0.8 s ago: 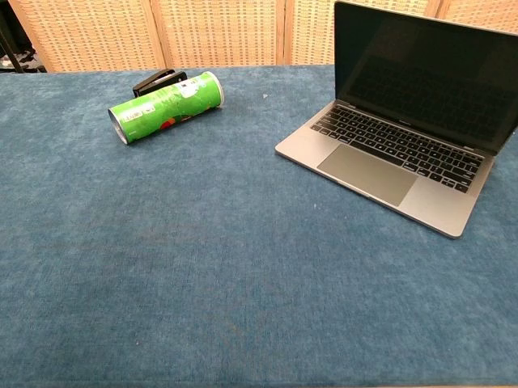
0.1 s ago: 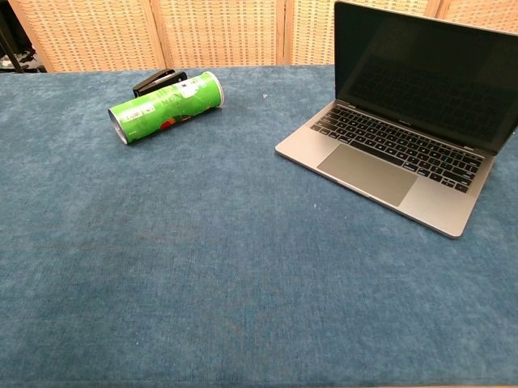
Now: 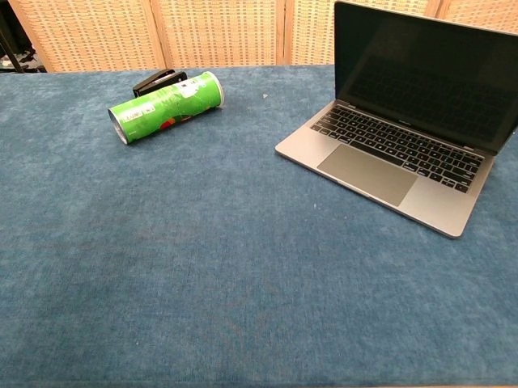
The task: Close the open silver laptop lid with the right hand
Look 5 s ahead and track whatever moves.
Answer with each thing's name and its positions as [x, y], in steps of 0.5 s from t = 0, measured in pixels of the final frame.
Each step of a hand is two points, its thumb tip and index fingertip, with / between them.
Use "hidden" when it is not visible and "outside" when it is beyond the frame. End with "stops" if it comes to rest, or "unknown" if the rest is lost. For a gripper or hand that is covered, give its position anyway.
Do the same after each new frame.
silver laptop: [411, 118] [411, 118] [411, 118] [411, 118] [411, 118] [411, 118] [411, 118] [411, 119] [410, 121] [407, 128] [404, 136]
five-fingered robot hand: outside outside outside [503, 122]/[516, 8] [449, 95]/[445, 0] [430, 86]/[414, 0] [416, 79]/[389, 1] [424, 83]/[393, 11] [433, 103]/[402, 32] [441, 125]/[409, 60] [446, 150]/[419, 96]

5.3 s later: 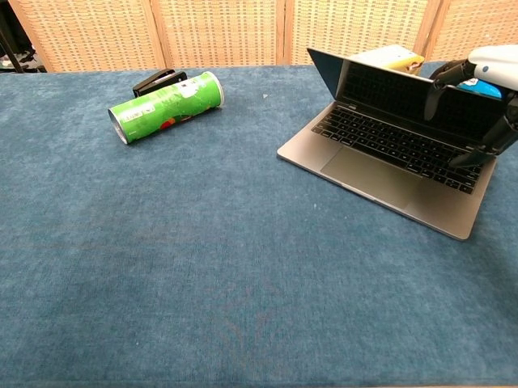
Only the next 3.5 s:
silver laptop: [402, 142] [400, 148] [396, 156] [392, 163] stops
five-fingered robot hand: [449, 165]/[427, 120] [454, 182]/[432, 137] [457, 210]/[431, 162] [455, 238]/[423, 182] [451, 260]/[412, 191] [449, 273]/[402, 187] [447, 276]/[400, 186] [467, 209]/[427, 99]

